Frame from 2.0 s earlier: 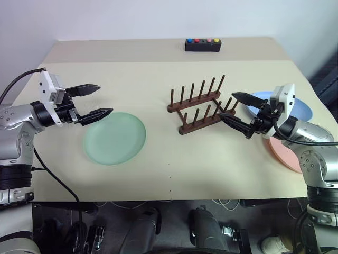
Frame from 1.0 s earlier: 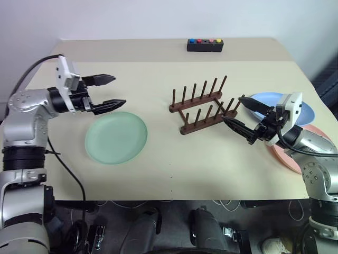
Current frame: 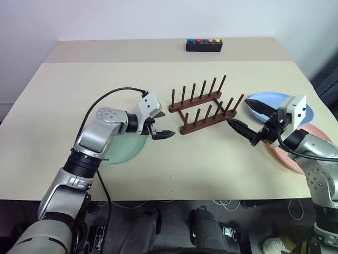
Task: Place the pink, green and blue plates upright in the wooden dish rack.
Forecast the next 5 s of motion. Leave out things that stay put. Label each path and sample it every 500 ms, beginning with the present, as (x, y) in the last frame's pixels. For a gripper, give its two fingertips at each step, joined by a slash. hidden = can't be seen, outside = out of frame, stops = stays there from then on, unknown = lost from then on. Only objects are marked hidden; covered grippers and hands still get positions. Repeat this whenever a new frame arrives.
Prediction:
brown wooden dish rack: (205, 106) (205, 106) (205, 106) (198, 99) (200, 94) (206, 110) (206, 113) (205, 116) (204, 117) (203, 115) (202, 114)
left gripper: (165, 114)/(175, 133) (176, 122)/(185, 139) (184, 124)/(193, 140) (176, 119)/(183, 129) (173, 114)/(178, 123) (174, 122)/(178, 132) (175, 120)/(178, 133) (176, 117)/(178, 134) (173, 113)/(176, 128) (171, 125)/(174, 133) (173, 134)/(175, 138)
right gripper: (244, 100)/(226, 119) (249, 102)/(229, 119) (250, 102)/(229, 119) (251, 101)/(230, 118) (252, 101)/(231, 118) (252, 103)/(232, 121) (255, 110)/(236, 130) (258, 117)/(241, 139) (252, 124)/(238, 141) (234, 135)/(229, 141) (225, 139)/(223, 141)

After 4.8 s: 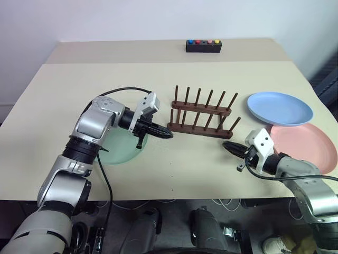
brown wooden dish rack: (202, 114) (203, 113) (204, 107) (204, 101) stops
left gripper: (171, 132)/(173, 137) (176, 136)/(178, 140) (176, 126)/(178, 129) (176, 117)/(178, 120) (177, 117)/(179, 120) (178, 115)/(180, 118) (180, 113)/(182, 116) (175, 110)/(176, 113) (157, 88)/(160, 106) (159, 84)/(159, 108) (163, 92)/(161, 117)
right gripper: (224, 142)/(222, 144) (227, 134)/(225, 137) (227, 124)/(225, 127) (226, 115)/(223, 117) (222, 111)/(219, 113) (221, 113)/(219, 115) (221, 117)/(219, 120) (230, 116)/(228, 119) (267, 115)/(252, 131) (283, 138)/(265, 153) (282, 153)/(274, 159)

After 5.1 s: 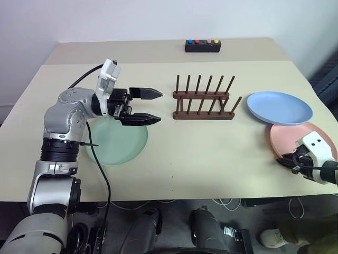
pink plate: (304, 147) (315, 149) (307, 128) (286, 77) (264, 39) (254, 48) (248, 64) (239, 80) (236, 81) stops
left gripper: (163, 95)/(162, 119) (164, 95)/(162, 119) (163, 93)/(163, 116) (162, 88)/(164, 111) (161, 85)/(165, 108) (158, 86)/(162, 108) (156, 85)/(161, 107) (156, 85)/(161, 108) (157, 85)/(161, 107) (158, 82)/(162, 104) (139, 83)/(144, 105)
right gripper: (281, 155)/(276, 160) (301, 154)/(296, 158) (305, 129)/(301, 133) (298, 67)/(294, 69) (287, 21)/(283, 21) (273, 36)/(269, 36) (265, 53)/(261, 52) (258, 63)/(253, 63) (274, 53)/(263, 54) (286, 66)/(271, 81) (264, 89)/(251, 116)

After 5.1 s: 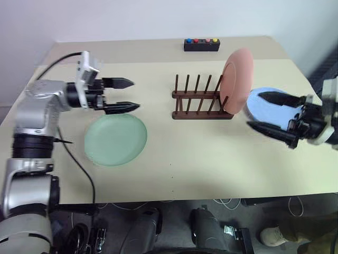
green plate: (116, 139) (116, 139) (116, 139) (116, 139) (116, 139) (126, 102) (136, 66) (142, 36) (160, 26) (181, 41) (190, 45)
left gripper: (134, 84)/(140, 105) (82, 108)/(97, 120) (87, 121)/(91, 125) (102, 130)/(87, 131) (97, 137)/(92, 137) (104, 106)/(100, 107) (111, 75)/(109, 78) (117, 53)/(116, 57) (135, 50)/(134, 56) (151, 62)/(151, 67) (157, 63)/(157, 69)
right gripper: (257, 94)/(246, 123) (232, 99)/(235, 136) (221, 114)/(221, 149) (221, 113)/(220, 146) (222, 113)/(220, 145) (227, 98)/(219, 130) (233, 84)/(219, 115) (238, 62)/(217, 95) (200, 63)/(195, 94) (187, 68)/(188, 93) (187, 83)/(189, 91)

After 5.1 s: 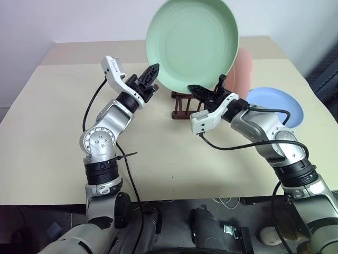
green plate: (192, 46) (205, 33) (221, 15) (228, 5) (221, 24) (217, 48) (212, 63) (209, 73) (206, 79) stops
left gripper: (158, 63)/(158, 69) (151, 61)/(158, 62) (141, 62)/(156, 62) (135, 74)/(149, 83) (139, 78)/(153, 90) (142, 82)/(155, 96) (141, 82)/(154, 98) stops
right gripper: (187, 86)/(190, 91) (193, 76)/(195, 82) (204, 51)/(203, 58) (222, 9)/(213, 12) (228, 19)/(223, 18) (226, 39)/(222, 39) (219, 55)/(215, 54) (214, 63)/(209, 62) (211, 68)/(203, 67) (223, 59)/(206, 57) (249, 32)/(233, 29)

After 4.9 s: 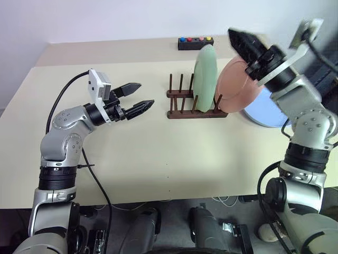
blue plate: (275, 109) (275, 109) (275, 109) (275, 109) (275, 108) (274, 107) (293, 105) (332, 26) (257, 0) (210, 3) (184, 30)
left gripper: (142, 85)/(155, 100) (142, 84)/(155, 100) (144, 86)/(156, 104) (145, 93)/(154, 111) (149, 103)/(156, 124) (160, 110)/(164, 132) (160, 108)/(165, 131) (158, 103)/(165, 125) (147, 88)/(158, 108) (133, 91)/(147, 109) (133, 88)/(147, 107)
right gripper: (244, 33)/(229, 29) (268, 29)/(249, 29) (296, 56)/(273, 63) (286, 98)/(264, 111) (267, 115)/(252, 126) (261, 121)/(253, 128) (278, 107)/(275, 110) (323, 11)/(319, 12) outside outside (200, 2)/(195, 2)

